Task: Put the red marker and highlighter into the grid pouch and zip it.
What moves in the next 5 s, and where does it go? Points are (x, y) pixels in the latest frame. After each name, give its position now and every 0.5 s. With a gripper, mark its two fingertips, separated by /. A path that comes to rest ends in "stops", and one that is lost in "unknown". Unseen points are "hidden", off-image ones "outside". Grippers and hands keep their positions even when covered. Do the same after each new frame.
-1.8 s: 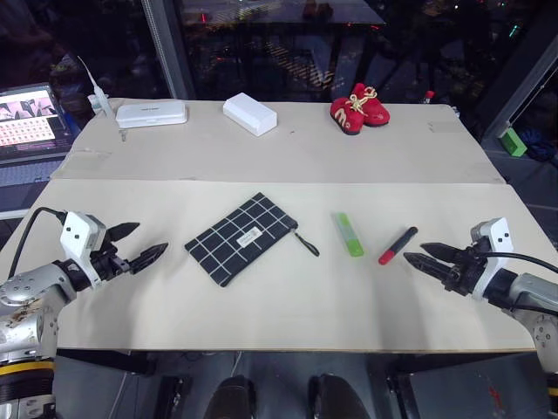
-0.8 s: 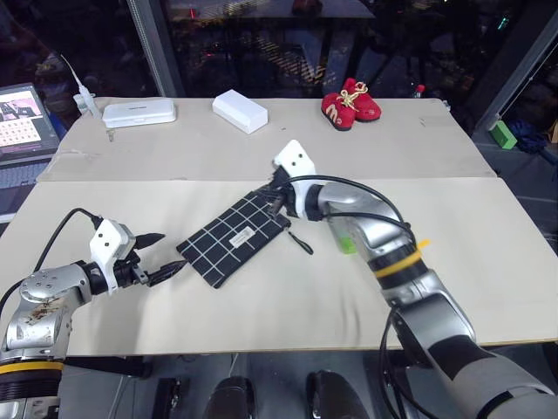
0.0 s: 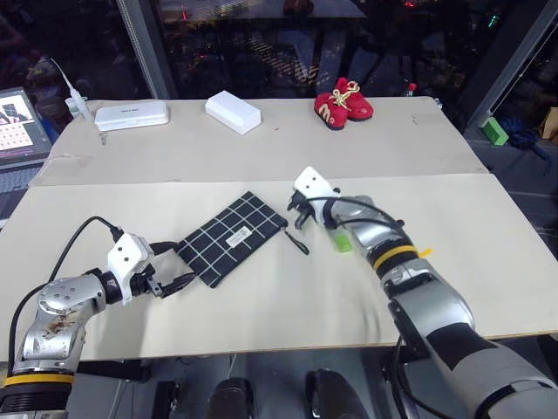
black grid pouch: (232, 239) (231, 239) (232, 238) (235, 237) (237, 234) (239, 230) (241, 226) (245, 222) (249, 218) (252, 217) (256, 217)
left gripper: (180, 244)/(197, 274) (179, 248)/(197, 277) (188, 249)/(204, 282) (203, 249)/(216, 288) (215, 251)/(226, 278) (227, 253)/(235, 268) (234, 251)/(240, 256) (238, 243)/(242, 247) (241, 235)/(244, 238) (243, 233)/(246, 235) (246, 234)/(249, 236)
right gripper: (289, 207)/(290, 210) (274, 208)/(275, 212) (267, 218)/(268, 222) (269, 219)/(270, 223) (271, 218)/(272, 221) (273, 216)/(274, 220) (279, 215)/(278, 219) (298, 209)/(289, 216) (318, 204)/(301, 213) (312, 207)/(298, 214) (301, 206)/(297, 209)

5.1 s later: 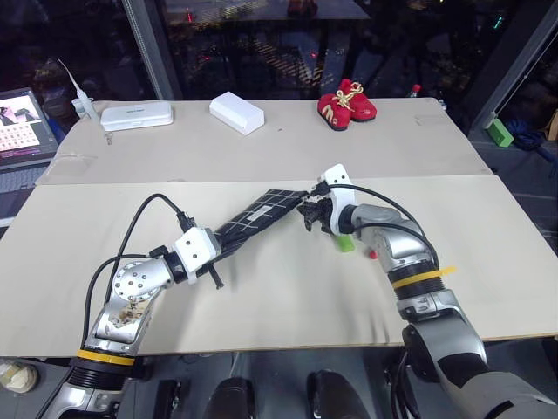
right gripper: (299, 206)/(296, 208) (278, 231)/(276, 233) (262, 230)/(260, 233) (256, 234)/(254, 237) (258, 248)/(256, 251) (259, 240)/(255, 247) (292, 235)/(277, 263) (355, 224)/(335, 245) (379, 220)/(357, 230) (404, 216)/(378, 215) (411, 213)/(389, 210)

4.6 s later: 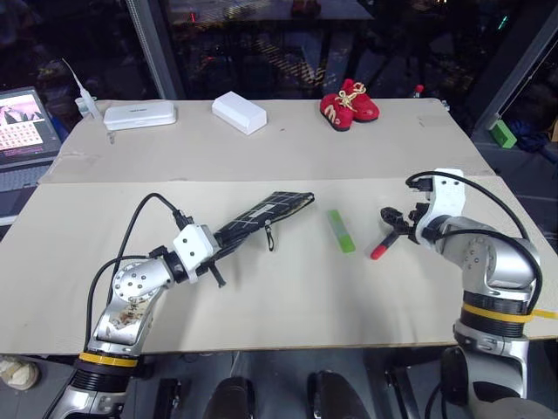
red marker: (390, 240) (388, 239) (398, 249) (398, 250) (389, 228) (378, 194) (343, 213) (326, 201) (324, 205) hidden hidden
right gripper: (409, 216)/(383, 212) (411, 213)/(390, 209) (404, 230)/(385, 228) (396, 236)/(382, 234) (385, 217)/(380, 219) (372, 185)/(368, 188) (334, 208)/(333, 215) (320, 194)/(319, 204) (313, 200)/(313, 209) (292, 208)/(292, 218) (271, 216)/(270, 227)

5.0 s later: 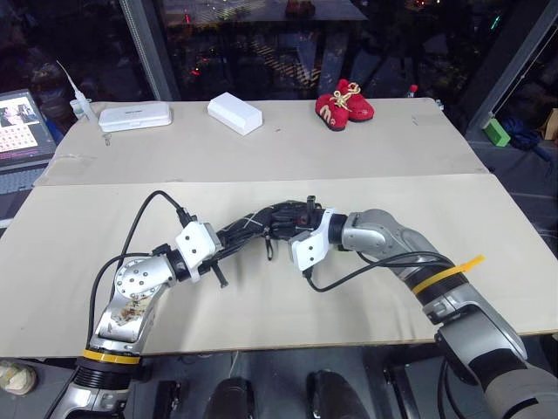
green highlighter: hidden (343, 233) (343, 233) (341, 232) (338, 230) (337, 229) (333, 222) (330, 224) (327, 215) (323, 207) (303, 216)
right gripper: (271, 216)/(270, 227) (304, 181)/(303, 203) (343, 208)/(328, 221) (353, 216)/(339, 223) (347, 224)/(335, 229) (343, 230)/(333, 234) (340, 218)/(333, 230) (336, 215)/(332, 231) (333, 206)/(330, 223) (330, 197)/(328, 214) (310, 207)/(308, 223)

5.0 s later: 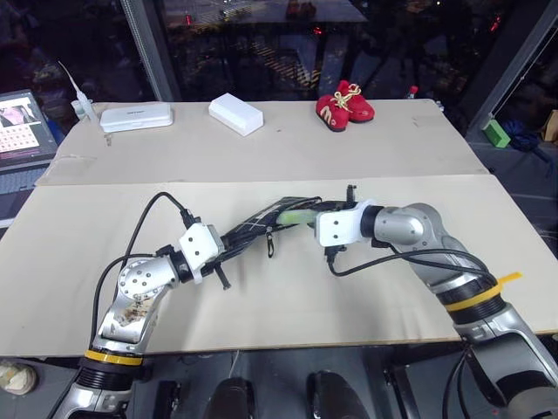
black grid pouch: (267, 222) (267, 225) (269, 222) (271, 221) (273, 221) (274, 220) (278, 223) (277, 224) (279, 226) (284, 229) (289, 232)
green highlighter: (303, 216) (282, 227) (277, 223) (276, 222) (278, 221) (280, 220) hidden hidden hidden hidden hidden
left gripper: (254, 234)/(256, 237) (255, 234)/(257, 237) (256, 233)/(259, 236) (258, 234)/(260, 236) (260, 233)/(262, 236) (261, 232)/(264, 235) (262, 234)/(265, 237) (260, 234)/(262, 237) (253, 231)/(259, 240) (244, 227)/(255, 247) (234, 223)/(251, 253)
right gripper: (310, 207)/(308, 223) (275, 218)/(272, 234) (309, 222)/(302, 248) (304, 235)/(293, 256) (293, 240)/(286, 253) (281, 245)/(279, 250) (333, 224)/(332, 227) (366, 210)/(349, 220) (380, 215)/(354, 230) (391, 232)/(367, 248) (401, 249)/(379, 265)

